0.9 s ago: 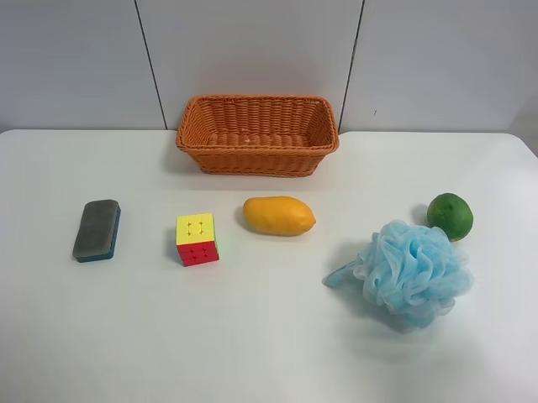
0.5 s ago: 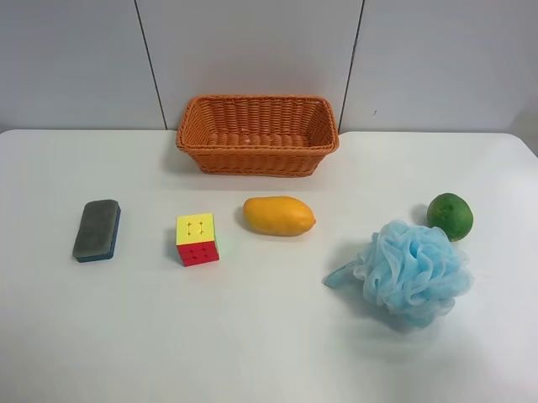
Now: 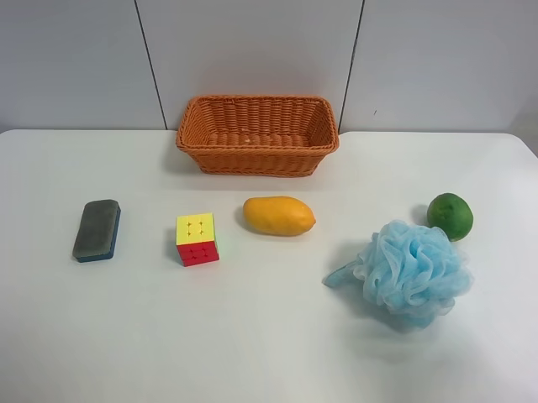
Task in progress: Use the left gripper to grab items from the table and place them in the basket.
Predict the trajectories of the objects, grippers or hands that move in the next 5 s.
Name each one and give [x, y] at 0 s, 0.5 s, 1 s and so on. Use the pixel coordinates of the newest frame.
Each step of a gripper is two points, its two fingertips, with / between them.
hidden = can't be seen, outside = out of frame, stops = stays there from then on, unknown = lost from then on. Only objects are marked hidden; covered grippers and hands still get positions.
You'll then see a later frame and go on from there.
Rubik's cube: [197, 239] [197, 239] [197, 239] [197, 239] [197, 239] [196, 239] [193, 239] [190, 238] [200, 170] [211, 98] [229, 100]
black robot gripper: outside outside outside [84, 167]/[102, 156] [122, 205]/[169, 194] [154, 235]/[221, 226] [161, 238]/[217, 234] [168, 241]/[212, 241] [179, 173]/[223, 172] [189, 103]/[235, 99] [209, 103]/[250, 100]

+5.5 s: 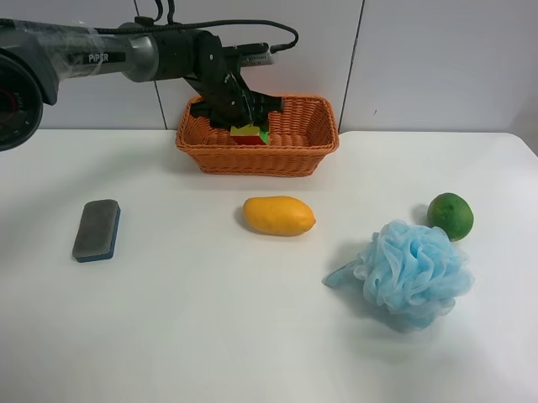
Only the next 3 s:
Rubik's cube: [250, 131] [260, 131] [270, 132] stops
black robot gripper: [233, 133]/[266, 130] [197, 108]/[248, 110] [161, 84]/[230, 89] [121, 132]/[152, 123] [97, 160]/[104, 143] outside outside

